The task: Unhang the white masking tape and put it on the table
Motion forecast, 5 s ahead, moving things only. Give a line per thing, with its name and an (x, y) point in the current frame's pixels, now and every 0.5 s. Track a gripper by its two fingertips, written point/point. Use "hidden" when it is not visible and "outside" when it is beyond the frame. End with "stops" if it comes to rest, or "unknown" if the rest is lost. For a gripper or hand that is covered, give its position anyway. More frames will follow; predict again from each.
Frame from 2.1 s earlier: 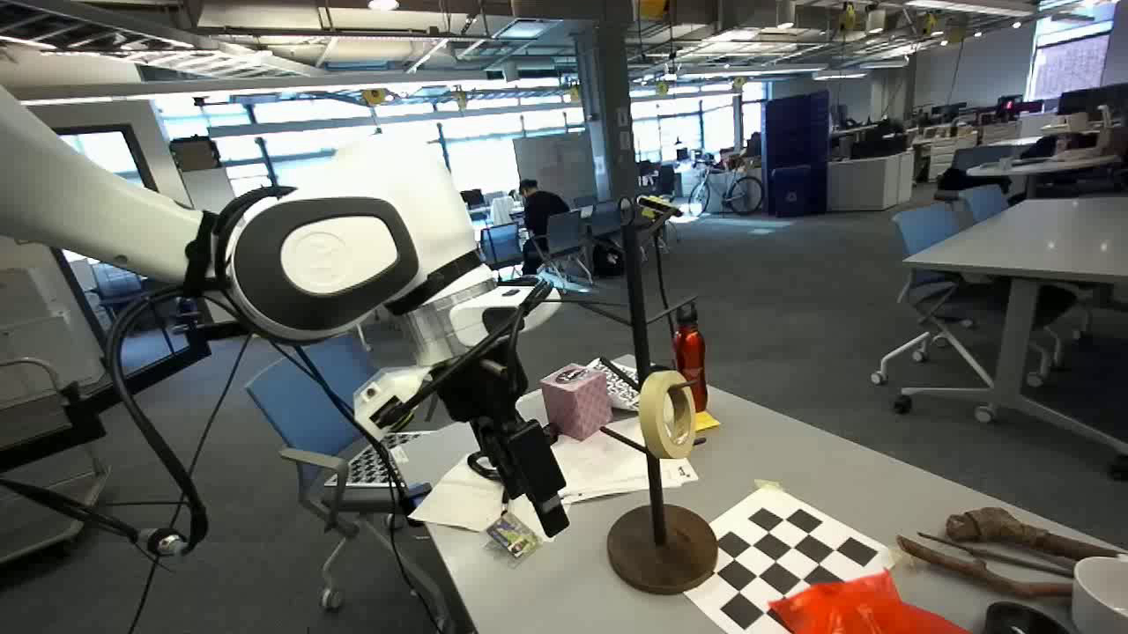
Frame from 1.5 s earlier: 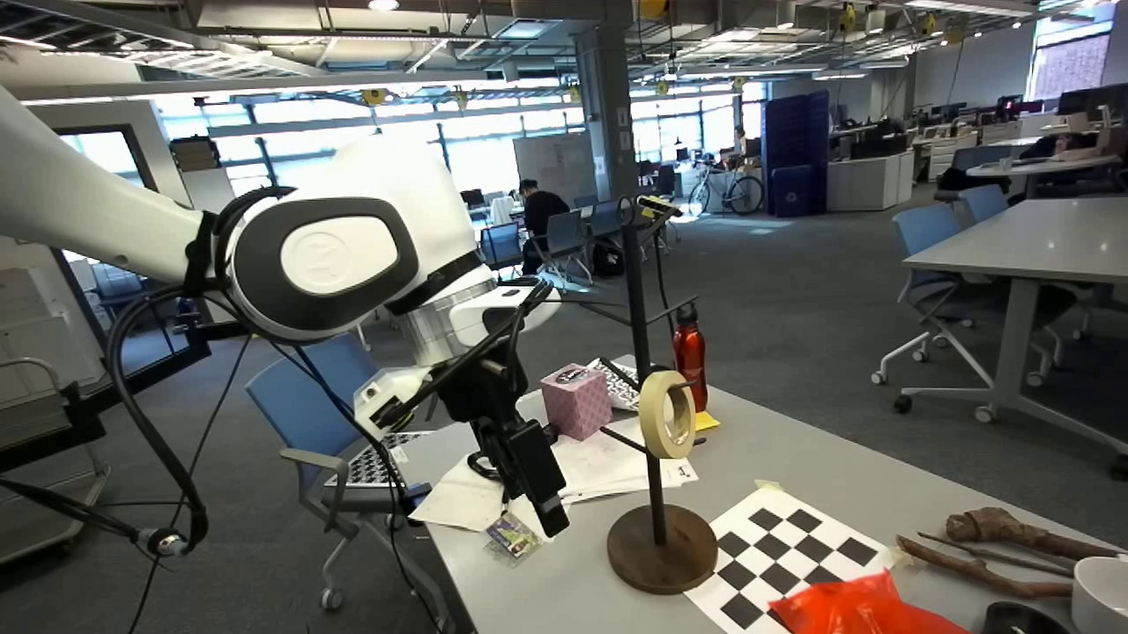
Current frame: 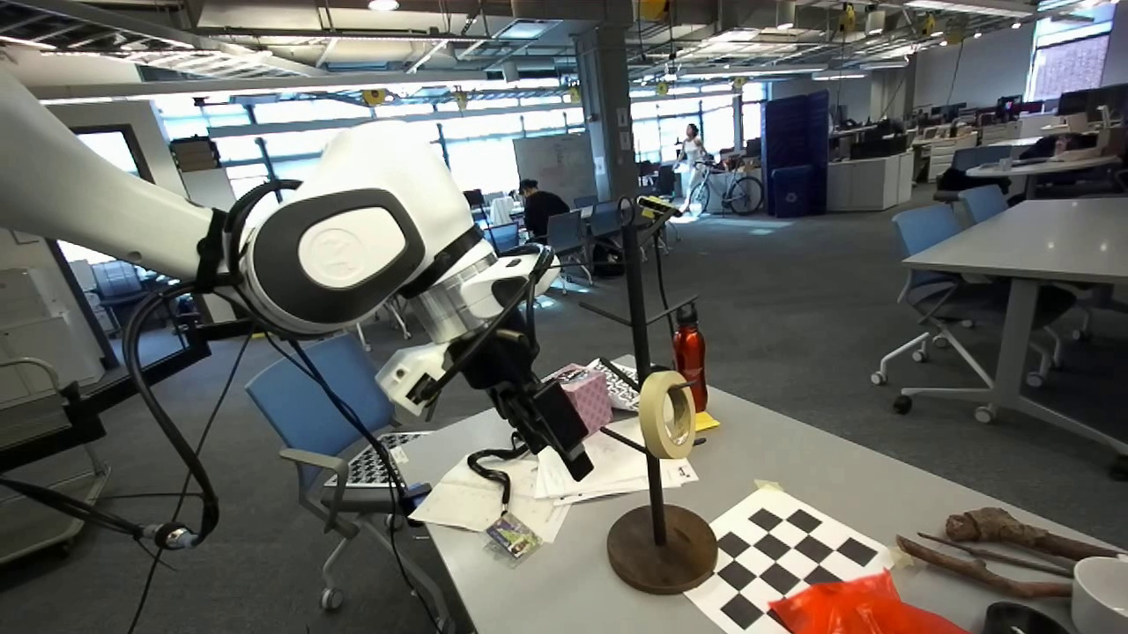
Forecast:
gripper: (584, 471)/(543, 449) (585, 471)/(545, 450) (612, 442)/(566, 434) (619, 434)/(573, 426) (621, 436)/(575, 427) (637, 428)/(588, 420) (660, 424)/(608, 418) (671, 428)/(618, 423) (669, 433)/(638, 430) (664, 432)/(647, 430) (670, 430)/(653, 428)

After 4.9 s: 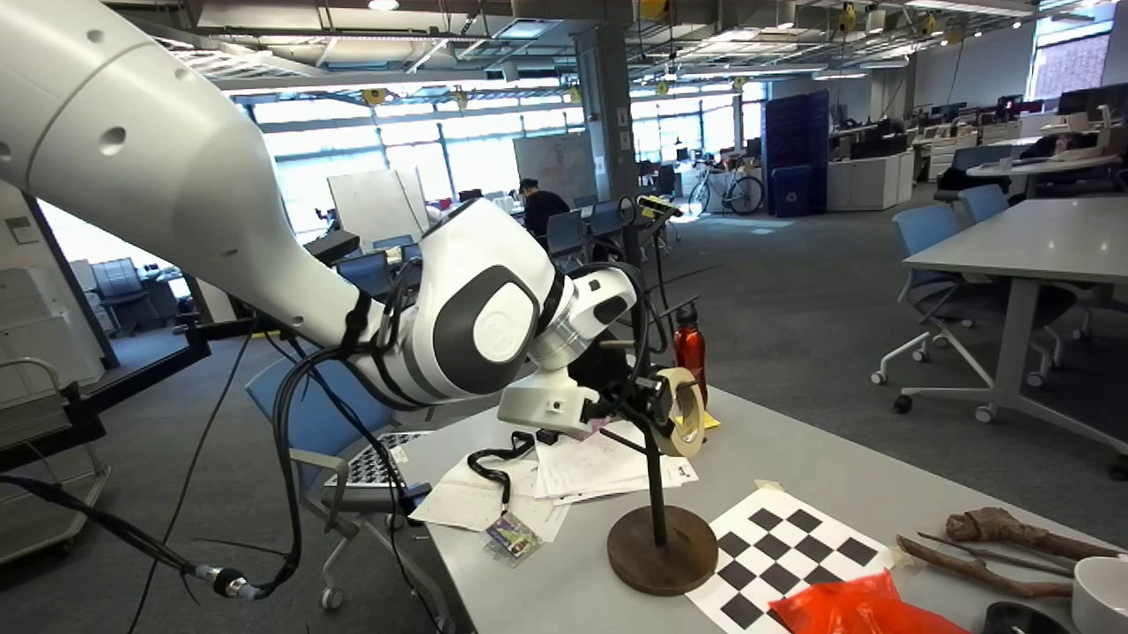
white masking tape roll: (677, 412) (709, 404) (731, 402) (732, 427) (724, 478) (708, 514) (676, 520) (645, 532) (612, 535) (560, 510) (549, 522)
gripper: (667, 431)/(650, 429) (703, 422)/(685, 422) (721, 419)/(702, 419) (722, 427)/(703, 427) (717, 487)/(697, 483) (704, 535)/(685, 529) (659, 537)/(643, 529) (630, 550)/(616, 540) (596, 554)/(582, 544) (544, 527)/(532, 516) (538, 558)/(526, 545)

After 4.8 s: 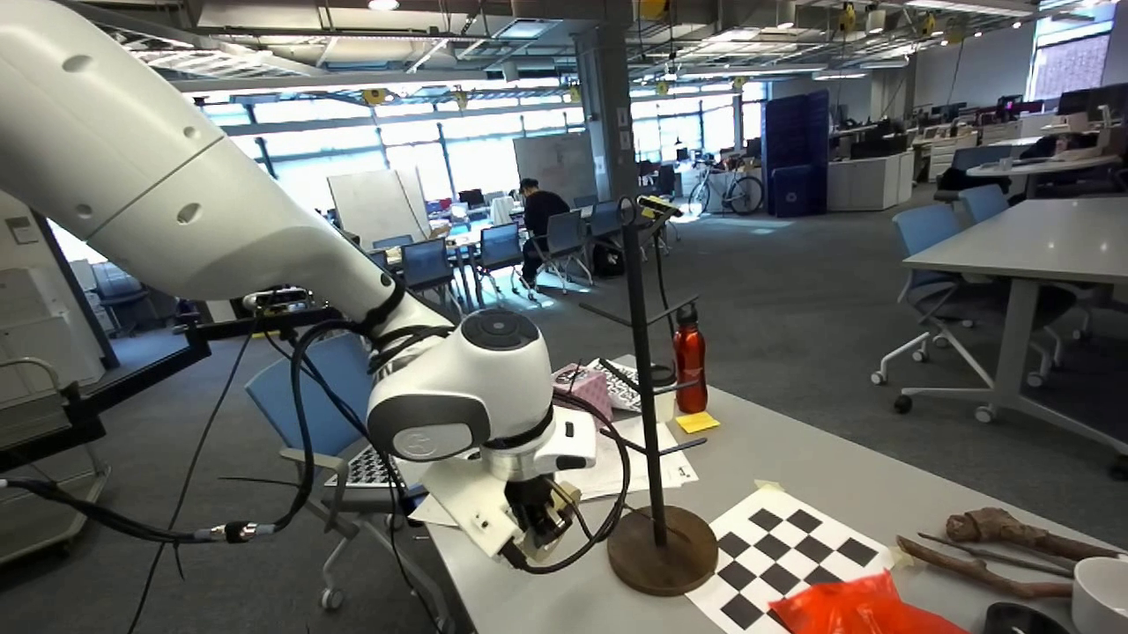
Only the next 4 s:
white masking tape roll: (550, 509) (548, 540) (554, 566) (549, 589) (546, 598) (551, 596) stops
gripper: (540, 542)/(527, 530) (538, 576)/(526, 561) (543, 584)/(528, 565) (567, 602)/(528, 558) (599, 581)/(551, 543) (617, 502)/(570, 473) (606, 436)/(562, 414) (593, 418)/(551, 399) (594, 420)/(552, 401)

